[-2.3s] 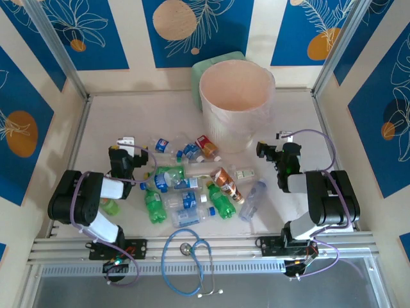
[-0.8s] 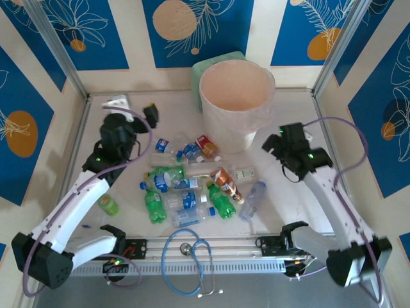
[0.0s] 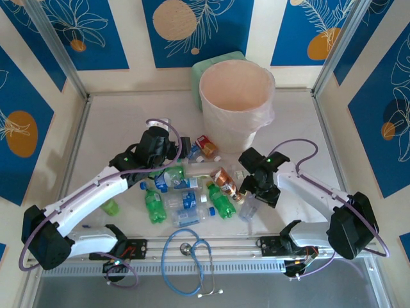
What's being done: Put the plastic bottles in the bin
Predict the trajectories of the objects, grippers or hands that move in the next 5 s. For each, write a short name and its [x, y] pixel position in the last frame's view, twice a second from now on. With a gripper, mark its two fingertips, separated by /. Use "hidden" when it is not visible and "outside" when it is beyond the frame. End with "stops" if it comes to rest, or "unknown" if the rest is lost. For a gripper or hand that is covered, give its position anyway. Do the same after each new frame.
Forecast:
clear unlabeled bottle: [253, 200] [253, 200] [255, 193] [259, 156] [263, 120] [251, 73] hidden hidden hidden hidden hidden
robot's left gripper: [162, 141]/[185, 140] [164, 142]/[187, 142] [165, 143]/[188, 142] [165, 143]/[187, 143] [163, 142]/[186, 142] [165, 146]/[187, 144] [171, 149]/[194, 148] [192, 157]/[212, 153] [200, 176]/[221, 167] [204, 184]/[225, 174] [211, 183]/[229, 174]
robot's right gripper: [248, 194]/[268, 202] [250, 194]/[267, 203] [250, 195]/[264, 202] [255, 193]/[267, 199] [257, 131]/[270, 137] [244, 52]/[256, 59] [236, 68]/[254, 78] [245, 83]/[266, 91] [264, 140]/[285, 147] [263, 147]/[283, 155] [262, 150]/[282, 158]

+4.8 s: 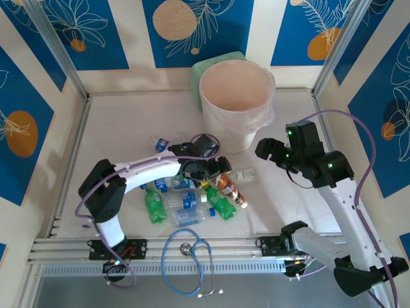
brown coffee bottle: [229, 188] [229, 189] [230, 190] [231, 173] [231, 130] [232, 90] [230, 83] [227, 90] hidden hidden hidden
robot's left gripper: [208, 182]/[228, 172] [213, 183]/[228, 176] [216, 184]/[228, 178] [218, 178]/[229, 173] [220, 135]/[231, 131] [211, 80]/[220, 73] [211, 75]/[221, 69] [211, 82]/[229, 77] [205, 83]/[227, 85] [144, 124]/[168, 122] [156, 145]/[176, 140]
robot's right gripper: [262, 149]/[282, 157] [263, 150]/[283, 159] [264, 153]/[284, 162] [271, 151]/[290, 162] [283, 148]/[300, 162] [268, 158]/[284, 171] [251, 168]/[269, 179] [249, 168]/[267, 178] [245, 169]/[264, 178] [223, 179]/[243, 182] [215, 200]/[234, 196]

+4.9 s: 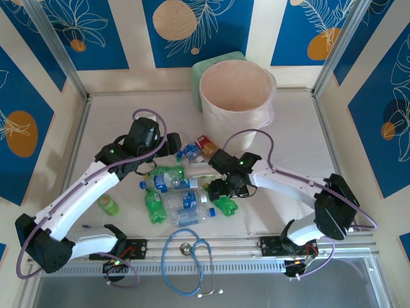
green bottle with yellow cap: [220, 200] [221, 200] [222, 200] [224, 201] [226, 201] [223, 192] [218, 164] [228, 106] [240, 86] [238, 105] [236, 112]
robot's left gripper: [156, 144]/[176, 140] [156, 148]/[176, 143] [156, 149]/[176, 144] [157, 151]/[176, 145] [156, 152]/[175, 145] [156, 152]/[175, 145] [155, 152]/[174, 145] [155, 152]/[174, 145] [156, 152]/[175, 146] [155, 153]/[173, 146] [143, 162]/[164, 152]
robot's right gripper: [216, 197]/[235, 194] [215, 203]/[233, 197] [217, 205]/[234, 200] [219, 208]/[235, 202] [221, 209]/[235, 203] [220, 202]/[233, 197] [209, 176]/[223, 171] [219, 107]/[234, 107] [236, 81]/[251, 85] [235, 74]/[254, 81] [206, 109]/[227, 108]

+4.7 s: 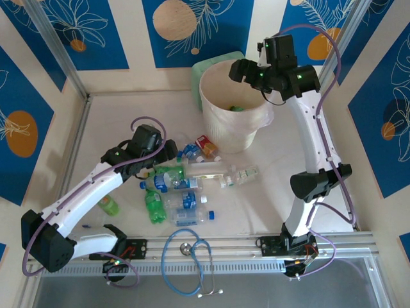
clear bottle with blue label and cap: [162, 182] [162, 182] [162, 182] [162, 182] [162, 182] [162, 182] [161, 183] [161, 183] [164, 168] [194, 132] [231, 92]
robot's left gripper: [152, 155]/[172, 148] [138, 173]/[157, 159] [129, 187]/[144, 169] [129, 190]/[142, 173] [132, 189]/[144, 173] [135, 188]/[146, 174] [135, 188]/[146, 174] [134, 186]/[145, 172] [120, 167]/[135, 153] [119, 158]/[135, 145] [152, 152]/[170, 146]
robot's right gripper: [234, 74]/[254, 80] [195, 135]/[216, 130] [175, 165]/[192, 161] [166, 179]/[184, 174] [163, 176]/[181, 171] [161, 179]/[178, 174] [163, 180]/[177, 175] [165, 180]/[176, 176] [168, 169]/[180, 165] [206, 111]/[220, 111] [245, 80]/[258, 85]

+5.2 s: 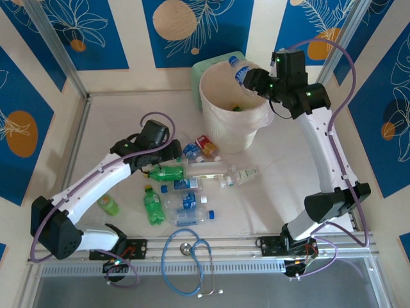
clear bottle with blue label and cap: [246, 76] [234, 109] [231, 111] [231, 111] [231, 111] [231, 111] [231, 111] [231, 111] hidden hidden [231, 111]
clear square bottle with white cap: [208, 170] [208, 170] [208, 170] [208, 170] [208, 170] [209, 169] [212, 167] [218, 162] [233, 120] [248, 79] [232, 67]
robot's left gripper: [159, 154]/[177, 149] [171, 154]/[189, 155] [190, 159]/[206, 168] [199, 159]/[212, 172] [204, 162]/[214, 176] [207, 163]/[214, 175] [209, 164]/[215, 173] [213, 161]/[217, 172] [214, 127]/[223, 141] [235, 83]/[249, 93] [220, 72]/[234, 76]
robot's right gripper: [249, 80]/[262, 86] [246, 80]/[266, 89] [253, 116]/[274, 122] [264, 139]/[284, 146] [264, 140]/[284, 148] [264, 142]/[284, 150] [266, 143]/[286, 151] [273, 142]/[293, 151] [284, 143]/[303, 155] [277, 151]/[295, 163] [270, 155]/[287, 167]

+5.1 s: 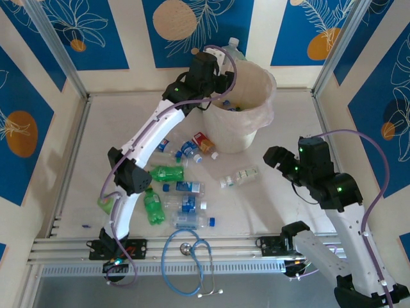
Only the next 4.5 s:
clear square bottle with white cap: [227, 66] [224, 105] stops
small clear bottle with white label: [240, 176] [240, 176] [240, 176] [240, 176] [240, 176] [242, 178] [245, 180] [247, 180] [248, 180] [263, 167]
robot's left gripper: [217, 72]/[232, 76] [218, 75]/[236, 79] [182, 92]/[206, 97] [160, 141]/[181, 142] [164, 149]/[184, 149] [165, 151]/[184, 152] stops
robot's right gripper: [269, 155]/[286, 166] [267, 158]/[285, 169] [250, 169]/[272, 179] [237, 173]/[257, 186] [225, 177]/[245, 190] [224, 177]/[242, 189] [236, 187]/[250, 197] [239, 187]/[248, 193] [238, 189]/[246, 193] [251, 180]/[259, 185]

